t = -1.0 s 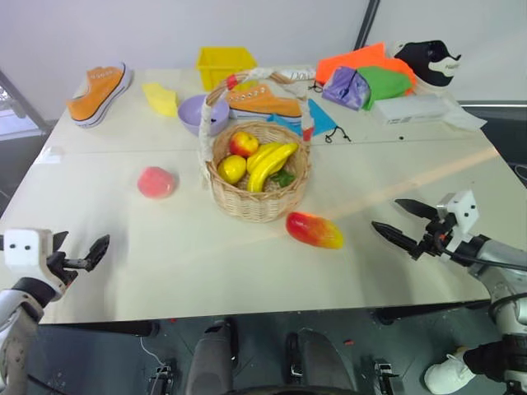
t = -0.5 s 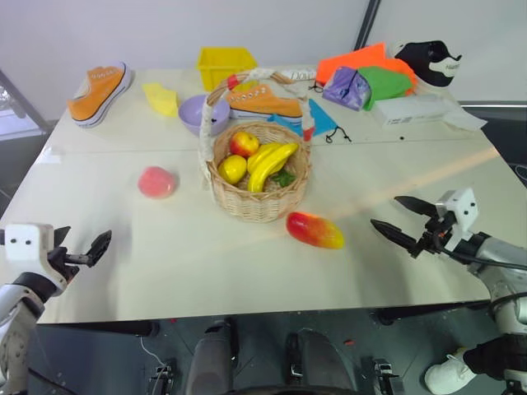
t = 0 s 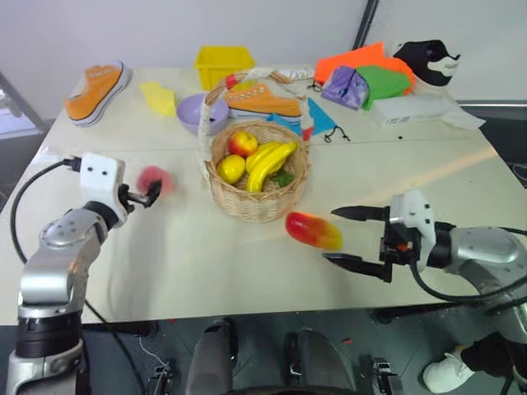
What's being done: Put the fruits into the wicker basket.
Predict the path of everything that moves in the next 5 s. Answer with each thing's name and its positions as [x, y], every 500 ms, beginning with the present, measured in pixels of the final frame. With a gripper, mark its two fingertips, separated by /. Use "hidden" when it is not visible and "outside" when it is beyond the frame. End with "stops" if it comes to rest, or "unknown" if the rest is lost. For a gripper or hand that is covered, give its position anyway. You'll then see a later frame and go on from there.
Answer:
pink peach: [156, 183] [156, 179] [139, 178] [263, 141] [276, 183] [279, 183] [276, 183] [272, 182] [273, 181] [270, 179] [417, 151]
red-yellow mango: [314, 230] [314, 230] [314, 230] [314, 230] [314, 229] [311, 221] [284, 181] [256, 156] [241, 180] [241, 174] [385, 137]
wicker basket: [258, 163] [258, 163] [258, 163] [258, 163] [258, 163] [258, 163] [257, 162] [254, 162] [252, 161] [254, 156] [413, 123]
red-yellow apple: [244, 144] [244, 144] [244, 144] [244, 144] [244, 144] [246, 143] [243, 143] [239, 142] [238, 142] [241, 140] [410, 110]
yellow lemon: [232, 169] [232, 169] [232, 169] [232, 169] [233, 168] [235, 167] [232, 167] [229, 166] [226, 166] [227, 162] [385, 124]
yellow bananas: [268, 164] [268, 164] [268, 164] [268, 164] [268, 161] [271, 161] [268, 161] [264, 160] [263, 158] [264, 156] [425, 132]
left gripper: [132, 178]/[161, 179] [140, 175]/[171, 184] [124, 179]/[155, 184] [254, 131]/[278, 156] [245, 148]/[271, 182] [216, 198]/[234, 238] [203, 196]/[223, 233] [197, 190]/[220, 225] [208, 179]/[233, 216] [210, 165]/[237, 200] [218, 162]/[244, 197]
right gripper: [330, 211]/[322, 254] [301, 226]/[293, 274] [301, 221]/[295, 268] [317, 197]/[307, 242] [328, 205]/[314, 241] [313, 206]/[299, 234] [288, 167]/[273, 193] [276, 134]/[257, 162] [321, 116]/[296, 153] [305, 115]/[293, 121] [465, 109]/[458, 128]

